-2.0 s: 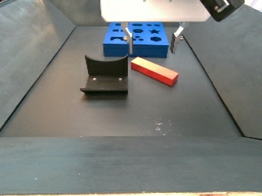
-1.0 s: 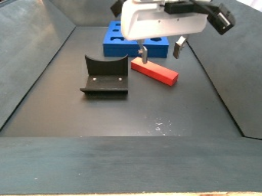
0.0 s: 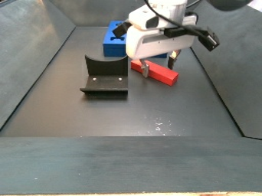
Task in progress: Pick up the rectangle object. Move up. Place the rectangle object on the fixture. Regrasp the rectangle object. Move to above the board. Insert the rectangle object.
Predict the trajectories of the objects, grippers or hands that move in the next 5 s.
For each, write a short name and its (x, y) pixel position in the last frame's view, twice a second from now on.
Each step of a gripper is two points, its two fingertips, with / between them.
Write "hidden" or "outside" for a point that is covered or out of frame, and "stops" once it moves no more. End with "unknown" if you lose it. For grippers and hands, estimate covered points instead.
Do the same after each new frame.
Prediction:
red rectangular block: (154, 71) (156, 71) (157, 70) (158, 69) (159, 59) (161, 47) (162, 33) (164, 15) (155, 6) (140, 5) (130, 9)
gripper: (147, 76)/(168, 69) (153, 76)/(162, 73) (154, 76)/(163, 73) (153, 74)/(163, 71) (155, 63)/(165, 60) (156, 52)/(166, 49) (158, 37)/(169, 35) (160, 20)/(172, 18) (143, 4)/(157, 6) (128, 4)/(142, 6) (119, 16)/(135, 18)

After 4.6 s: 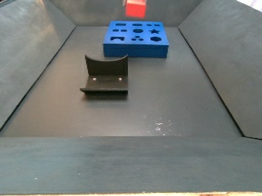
red rectangular block: (136, 5) (129, 10) (121, 16) (115, 17) (108, 22) (109, 40) (108, 57) (106, 62) stops
gripper: (126, 6)/(140, 8) (118, 18)/(134, 20) (112, 18)/(128, 19) (106, 17)/(121, 17) (98, 19)/(114, 20) (101, 43)/(115, 42) (100, 63)/(113, 63) (91, 66)/(120, 65) (87, 49)/(118, 49) (83, 26)/(117, 25) outside

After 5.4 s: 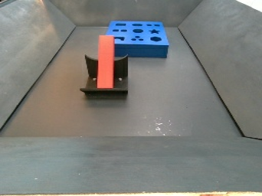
red rectangular block: (106, 62) (106, 62) (106, 62) (106, 62) (106, 62) (106, 62) (106, 62) (106, 62) (106, 61) (100, 53) (107, 35)
gripper: outside outside outside outside outside outside (90, 26)/(121, 23) (92, 46)/(121, 44) (101, 55)/(113, 54) (90, 45)/(106, 43) (101, 17)/(116, 15)

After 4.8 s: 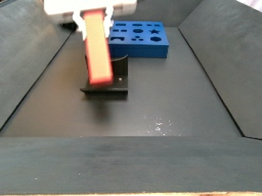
red rectangular block: (98, 49) (121, 14) (139, 1) hidden hidden hidden (122, 0) (119, 3) (118, 6) (119, 7) (121, 8)
gripper: (91, 39)/(107, 37) outside outside outside outside outside outside outside outside outside outside

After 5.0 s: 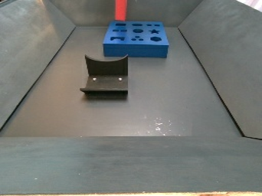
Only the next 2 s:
gripper: outside outside outside outside (118, 7)/(126, 8)

